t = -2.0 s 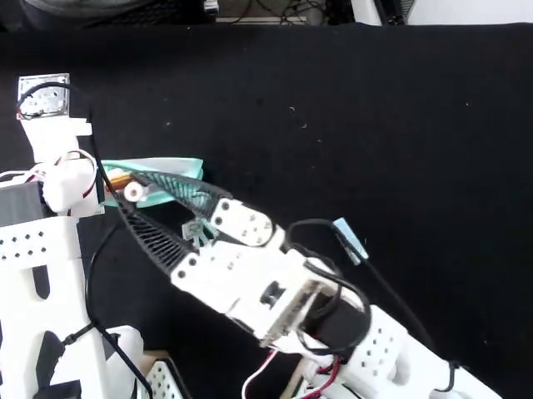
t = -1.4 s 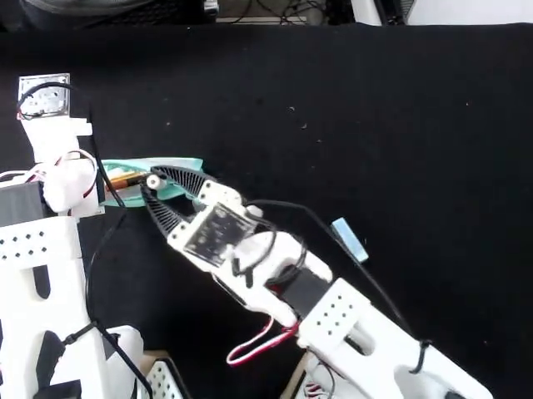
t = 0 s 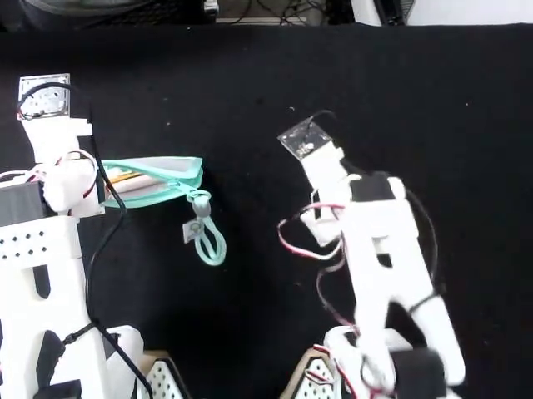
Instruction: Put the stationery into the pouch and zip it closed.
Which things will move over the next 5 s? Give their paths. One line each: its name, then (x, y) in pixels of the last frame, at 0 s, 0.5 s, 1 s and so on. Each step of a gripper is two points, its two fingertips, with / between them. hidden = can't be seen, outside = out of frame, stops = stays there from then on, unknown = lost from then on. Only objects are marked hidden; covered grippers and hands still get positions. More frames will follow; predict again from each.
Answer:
blue and white eraser: hidden (350, 241) (347, 237) (262, 207) (176, 177) (148, 167) (129, 186) (134, 186) (145, 180) (153, 175) (153, 173)
right gripper: (321, 218)/(354, 204) (331, 239)/(362, 224) (335, 234)/(352, 224) (243, 203)/(260, 186) (152, 172)/(168, 149) (122, 159)/(138, 138) (103, 180)/(117, 160) (108, 181)/(122, 161) (119, 175)/(133, 156) (129, 173)/(145, 151) (131, 182)/(150, 153)

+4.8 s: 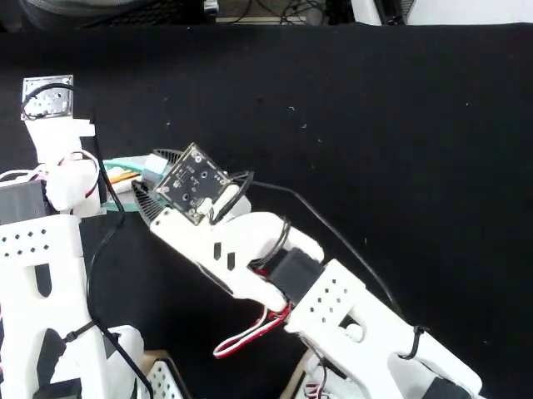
mint-green mesh zipper pouch: (151, 181) (151, 180) (152, 179) (151, 179) (151, 179) (150, 180) (150, 177) (151, 175) (148, 173) stops
white pen: (135, 184) hidden hidden hidden hidden (135, 182) (135, 181) (136, 179) (133, 176) stops
blue and white eraser: (153, 173) hidden hidden hidden hidden (142, 183) (142, 181) (142, 179) (139, 177) stops
left gripper: (98, 184)/(106, 184) (99, 184)/(107, 184) (101, 184)/(108, 184) (100, 185)/(108, 185) (100, 185)/(107, 185) (99, 185)/(107, 185) (99, 183)/(107, 183) (100, 181)/(107, 181) (97, 174)/(104, 174) (93, 168)/(101, 168) (93, 168)/(101, 168)
right gripper: (132, 180)/(152, 150) (129, 184)/(146, 158) (126, 187)/(140, 165) (144, 191)/(163, 164) (166, 195)/(190, 161) (187, 198)/(218, 158) (202, 193)/(226, 164) (217, 186)/(231, 171) (215, 178)/(232, 163) (203, 178)/(232, 151) (189, 192)/(229, 155)

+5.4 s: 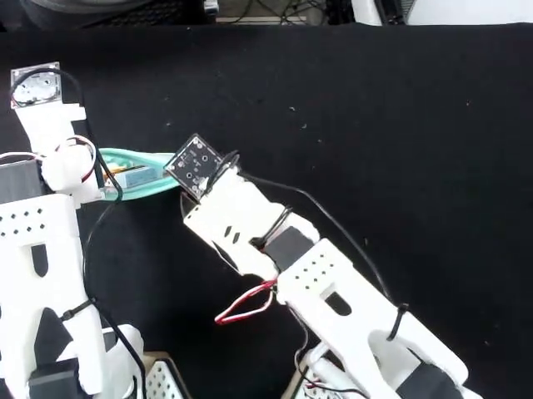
mint-green mesh zipper pouch: (144, 172) (142, 170) (141, 161) (140, 149) (143, 146) (171, 171) (174, 225) (160, 250) (169, 238) (180, 219) (178, 218)
blue and white eraser: (137, 177) (136, 175) (139, 171) (143, 165) (145, 164) hidden hidden hidden hidden hidden hidden
left gripper: (93, 168)/(101, 168) (92, 168)/(99, 168) (78, 156)/(97, 151) (49, 144)/(91, 131) (61, 164)/(112, 156) (83, 158)/(134, 152) (66, 155)/(116, 149) (79, 169)/(125, 167) (100, 184)/(141, 183) (109, 188)/(159, 194) (131, 189)/(182, 204)
right gripper: (182, 188)/(217, 158) (183, 172)/(195, 158) (183, 145)/(192, 132) (176, 135)/(185, 127) (180, 132)/(188, 124) (169, 152)/(175, 141) (160, 165)/(166, 154) (163, 155)/(170, 146) (170, 142)/(177, 133) (178, 129)/(185, 120) (171, 136)/(178, 127)

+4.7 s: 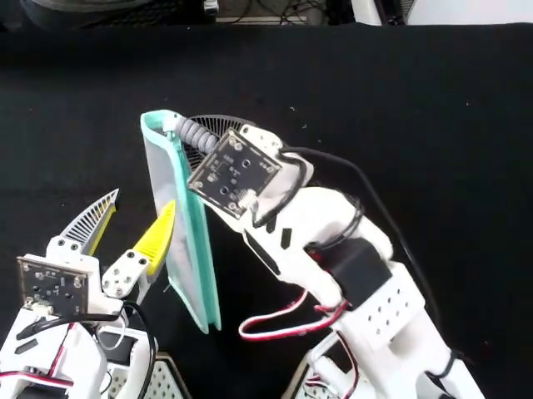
mint-green mesh zipper pouch: (182, 218) (174, 218) (170, 216) (177, 217) (182, 216) (178, 213) (174, 210) stops
left gripper: (119, 189)/(174, 199) (141, 190)/(188, 208) (128, 185)/(181, 199) (127, 190)/(182, 204) (128, 192)/(184, 207) (138, 191)/(189, 208) (147, 189)/(194, 209) (147, 190)/(193, 209) (132, 194)/(186, 209) (127, 195)/(183, 210) (127, 195)/(184, 211)
right gripper: (177, 127)/(185, 119) (165, 143)/(172, 134) (164, 144)/(172, 135) (169, 149)/(177, 136) (172, 153)/(181, 136) (172, 153)/(181, 137) (172, 153)/(181, 137) (173, 153)/(181, 137) (173, 154)/(181, 137) (172, 155)/(179, 138) (170, 155)/(176, 138)

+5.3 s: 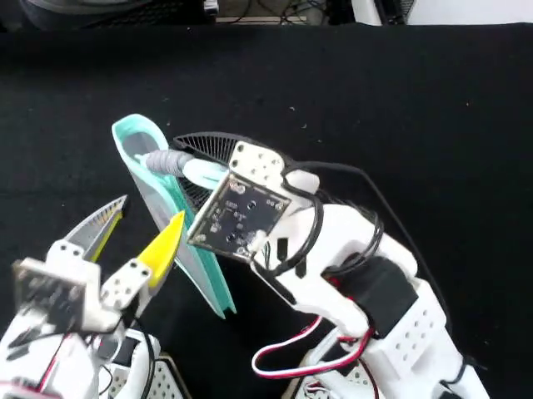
mint-green mesh zipper pouch: (173, 213) (179, 219) (174, 217) (165, 212) (162, 211) (158, 209) (155, 208) (159, 207) (163, 205) (160, 206) (149, 206)
left gripper: (127, 195)/(184, 211) (157, 202)/(208, 231) (151, 205)/(201, 238) (135, 206)/(187, 242) (136, 205)/(175, 231) (137, 203)/(164, 219) (137, 202)/(153, 208) (139, 199)/(163, 208) (141, 196)/(172, 209) (138, 187)/(164, 197) (127, 182)/(138, 186)
right gripper: (168, 155)/(174, 139) (171, 156)/(177, 142) (177, 171)/(184, 157) (185, 189)/(192, 175) (187, 199)/(194, 187) (189, 210)/(195, 199) (191, 221)/(197, 210) (191, 215)/(198, 204) (192, 210)/(198, 198) stops

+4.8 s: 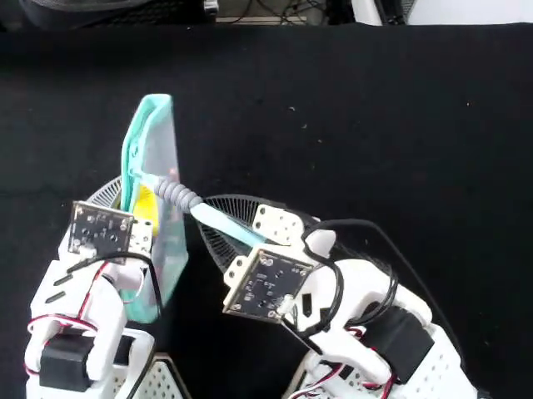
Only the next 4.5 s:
mint-green mesh zipper pouch: (153, 209) (142, 202) (159, 200) (167, 199) (169, 199) stops
left gripper: (131, 175)/(142, 178) (121, 192)/(133, 197) (151, 187)/(161, 198) (165, 186)/(174, 198) (168, 188)/(176, 198) (170, 188)/(178, 199) stops
right gripper: (195, 211)/(201, 199) (196, 212)/(201, 199) (209, 229)/(224, 192) (201, 230)/(219, 186) (178, 221)/(197, 180) (176, 210)/(191, 179) (188, 199)/(198, 180) (195, 195)/(203, 182) (196, 202)/(205, 186) (202, 200)/(212, 184)

